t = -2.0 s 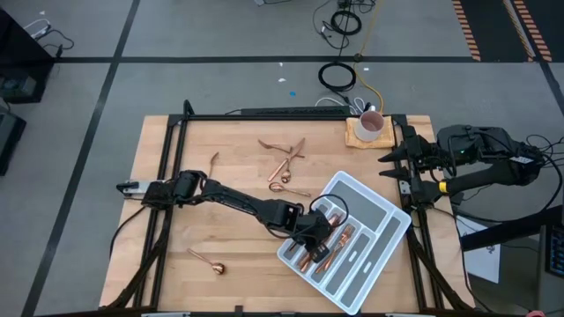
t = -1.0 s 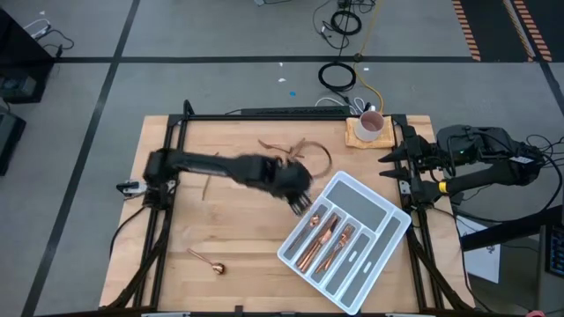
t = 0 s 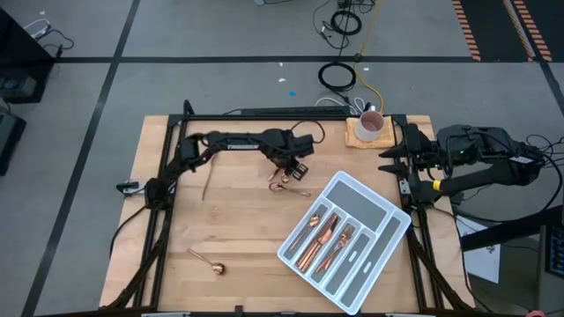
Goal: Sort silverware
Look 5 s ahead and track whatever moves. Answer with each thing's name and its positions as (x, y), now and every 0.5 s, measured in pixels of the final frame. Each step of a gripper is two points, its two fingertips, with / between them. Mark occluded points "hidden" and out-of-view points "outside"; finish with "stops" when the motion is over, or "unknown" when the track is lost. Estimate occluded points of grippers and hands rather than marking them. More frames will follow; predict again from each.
copper spoon: (288, 166) (288, 166) (288, 166) (288, 164) (290, 163) hidden hidden (351, 112) (341, 99) stops
robot's left gripper: (283, 162)/(289, 167) (288, 162)/(294, 166) (287, 163)/(293, 167) (291, 166)/(292, 167) (303, 162)/(303, 162) (338, 98)/(339, 98) (352, 103)/(352, 103) (354, 107)/(355, 108) (345, 95)/(345, 96) stops
robot's right gripper: (377, 167)/(378, 157) (377, 167)/(378, 157) (377, 167)/(378, 157) (377, 167)/(378, 157) (378, 160)/(380, 150) (356, 147)/(361, 145) (355, 128)/(355, 127) (350, 131)/(351, 128) (365, 119)/(364, 116) (348, 124)/(348, 121) (348, 121)/(347, 119)

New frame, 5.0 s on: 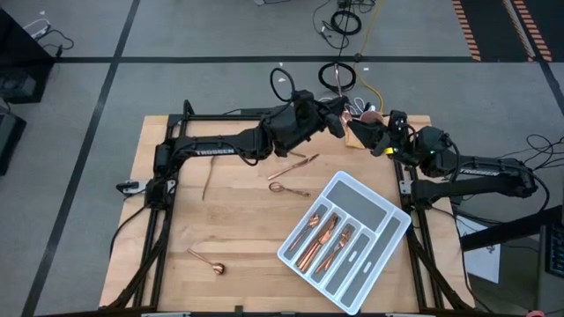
copper spoon: (342, 98) (342, 104) (342, 113) (335, 176) (324, 209) (312, 223) (307, 229) stops
robot's left gripper: (346, 97)/(346, 97) (348, 99)/(348, 99) (323, 117)/(326, 120) (274, 122)/(276, 126) (264, 127)/(266, 131) (250, 119)/(252, 123) (226, 93)/(229, 95) (223, 108)/(227, 110) (224, 111)/(227, 113) (225, 116)/(228, 118) (249, 140)/(251, 142)
robot's right gripper: (348, 121)/(347, 119) (347, 120)/(347, 120) (347, 130)/(347, 130) (354, 182)/(354, 182) (339, 201)/(339, 201) (325, 212)/(325, 212) (321, 208)/(321, 208) (319, 213)/(319, 213) (319, 216)/(318, 214) (324, 218)/(323, 211) (313, 175)/(311, 168)

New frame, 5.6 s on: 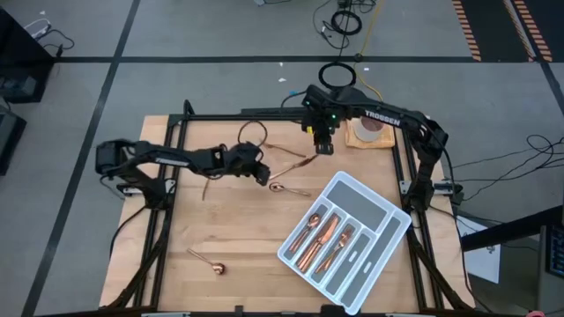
robot's left gripper: (267, 166)/(269, 168) (268, 172)/(268, 173) (269, 176)/(269, 176) (272, 177)/(272, 177) (268, 180)/(268, 180) (268, 180)/(268, 180) (268, 181)/(268, 181) (269, 186)/(269, 186) stops
robot's right gripper: (315, 145)/(315, 138) (315, 142)/(316, 135) (313, 140)/(314, 133) (314, 138)/(315, 132) (311, 131)/(316, 129) (322, 152)/(332, 148) (315, 160)/(318, 149) (303, 175)/(301, 163) (296, 174)/(292, 162) (297, 177)/(294, 167) (297, 171)/(297, 170)

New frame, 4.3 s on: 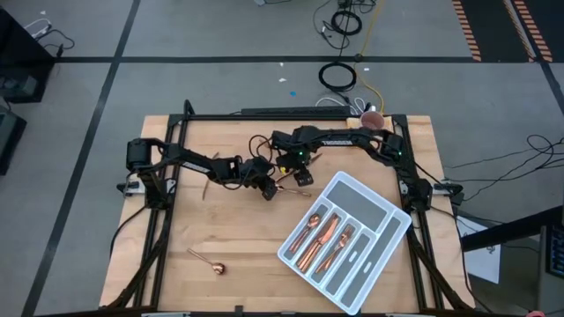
robot's left gripper: (268, 187)/(268, 187) (268, 187)/(268, 187) (265, 186)/(266, 187) (256, 183)/(257, 184) (255, 183)/(256, 184) (254, 183)/(255, 184) stops
robot's right gripper: (297, 180)/(294, 168) (297, 171)/(296, 169) (299, 170)/(299, 170) (299, 169)/(299, 169) (293, 179)/(291, 169) (294, 177)/(294, 177) (291, 168)/(291, 168) (304, 167)/(304, 162) (298, 171)/(296, 161) (296, 165)/(296, 165) (293, 163)/(293, 163)

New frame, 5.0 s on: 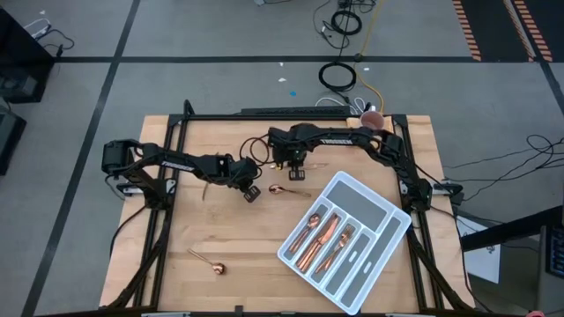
robot's left gripper: (251, 181)/(252, 183) (265, 176)/(266, 178) (276, 166)/(277, 167) (273, 176)/(273, 176) (272, 161)/(272, 161) (269, 164)/(269, 164) (271, 162)/(271, 162) (274, 161)/(274, 161) (273, 167)/(273, 167) stops
robot's right gripper: (293, 163)/(293, 163) (305, 169)/(305, 164) (306, 160)/(306, 153) (302, 156)/(302, 149) (302, 157)/(302, 150) (300, 156)/(300, 149) (299, 155)/(299, 148) (297, 154)/(297, 147) (297, 154)/(297, 147) (299, 165)/(297, 154) (296, 169)/(296, 157)

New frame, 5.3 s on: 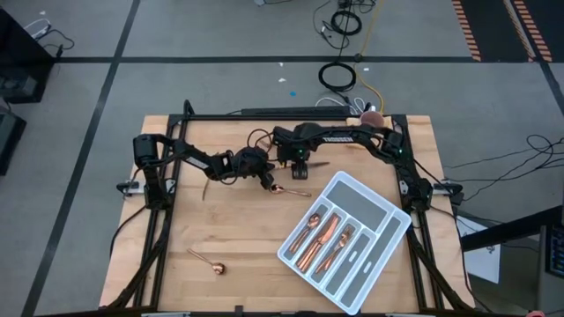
robot's left gripper: (271, 171)/(271, 171) (271, 170)/(271, 170) (261, 171)/(262, 172) (255, 171)/(256, 172) (253, 170)/(254, 172) (253, 169)/(254, 171) (250, 171)/(251, 172) (253, 169)/(254, 170) (269, 159)/(270, 160) (280, 136)/(280, 138) (279, 131)/(280, 132)
robot's right gripper: (300, 167)/(300, 157) (301, 169)/(301, 169) (298, 168)/(298, 168) (290, 162)/(290, 162) (289, 173)/(290, 165) (287, 167)/(287, 165) (288, 165)/(288, 165) (290, 156)/(290, 156) (302, 134)/(302, 134) (333, 148)/(333, 148) (345, 146)/(345, 146)

